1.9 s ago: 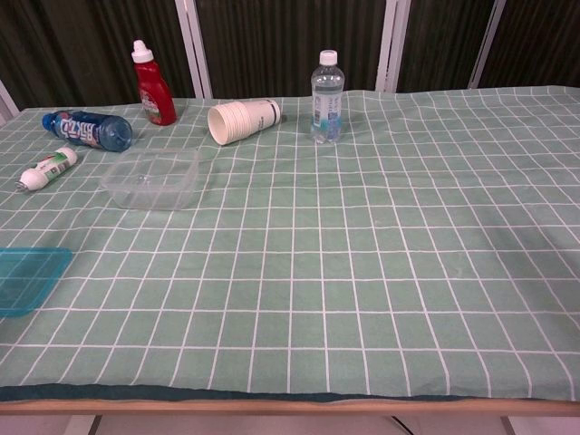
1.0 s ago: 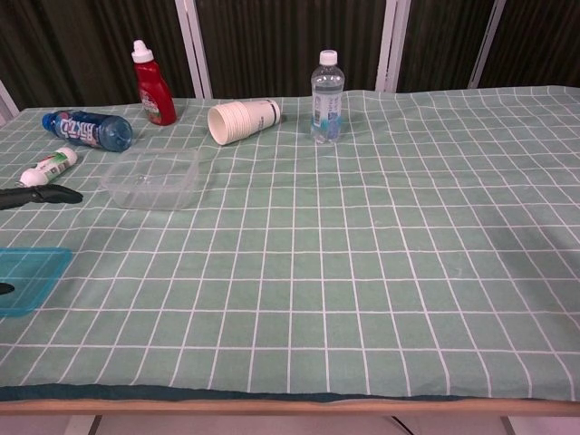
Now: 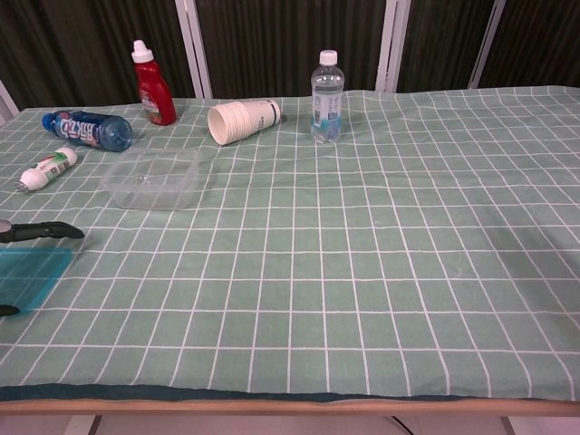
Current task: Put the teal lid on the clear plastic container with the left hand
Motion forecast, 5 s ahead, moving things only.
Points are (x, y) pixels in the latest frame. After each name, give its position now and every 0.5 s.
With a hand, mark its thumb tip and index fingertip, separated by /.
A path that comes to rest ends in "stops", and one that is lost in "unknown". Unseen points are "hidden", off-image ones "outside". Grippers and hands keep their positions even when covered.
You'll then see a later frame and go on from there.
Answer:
teal plastic lid: (3, 282) (3, 280) (3, 278) (2, 274) (1, 268) (1, 229) (61, 159) (120, 137) (139, 145) (142, 157) (141, 162)
left robot hand: (19, 311)/(84, 236) (16, 312)/(79, 237) (15, 312)/(75, 239) (15, 308)/(74, 232) (11, 301)/(68, 222) (10, 263)/(68, 179) (77, 192)/(129, 119) (143, 164)/(184, 105) (163, 168)/(198, 115) (164, 180)/(198, 130) (164, 185)/(198, 135)

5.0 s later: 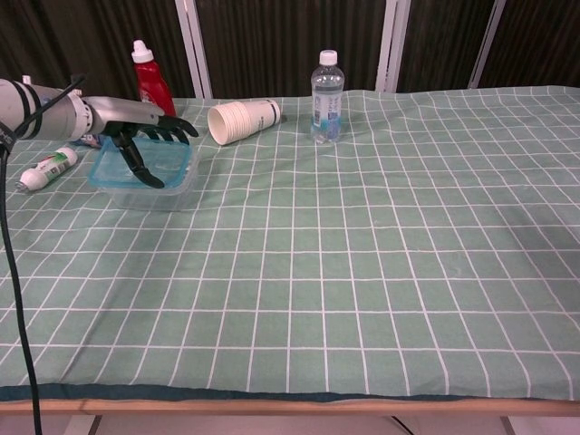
robot's left hand: (158, 177) (160, 180) (162, 177) (161, 175) (159, 180) (158, 180) (159, 180) (162, 177) (158, 179) (152, 185) (146, 195)

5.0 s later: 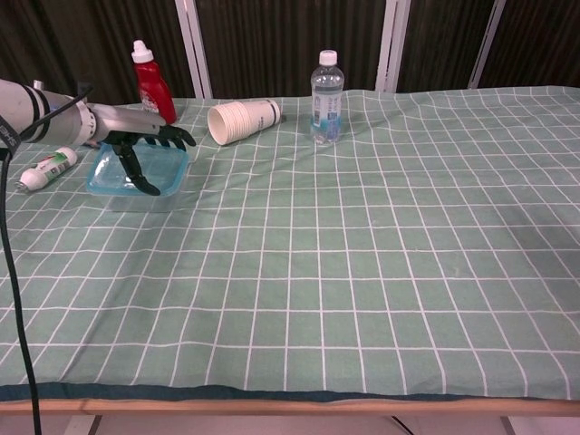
robot's left hand: (146, 195) (159, 184) (161, 175) (168, 160) (168, 164) (166, 167) (168, 170) (167, 169) (163, 168) stops

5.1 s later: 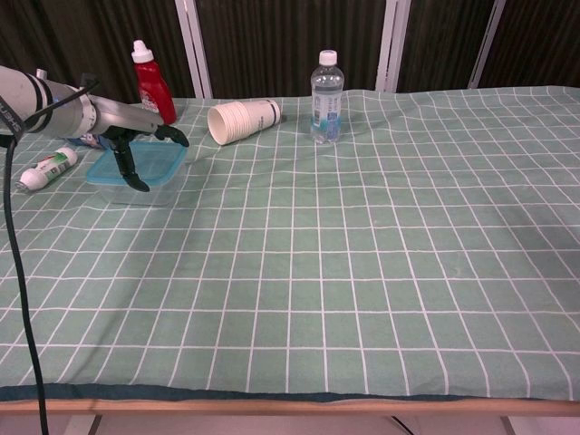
left robot hand: (149, 190)/(188, 146) (153, 184)/(193, 136) (135, 162)/(175, 111) (127, 191)/(166, 146) (129, 197)/(168, 151) (130, 200)/(169, 155) (127, 204)/(167, 158) (124, 203)/(163, 157) (124, 187)/(163, 139) (113, 179)/(149, 132) (102, 186)/(136, 141)

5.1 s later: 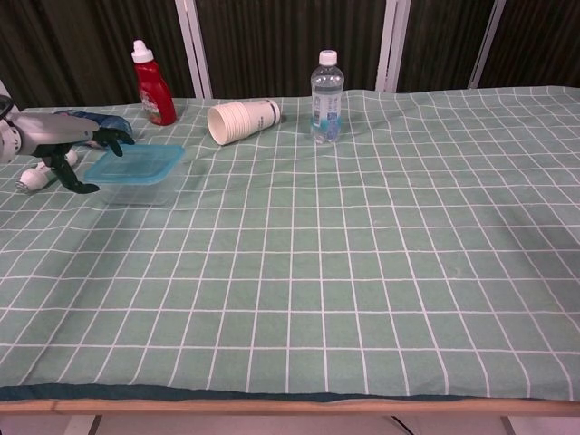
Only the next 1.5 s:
robot's left hand: (109, 175) (109, 187) (105, 201) (120, 167)

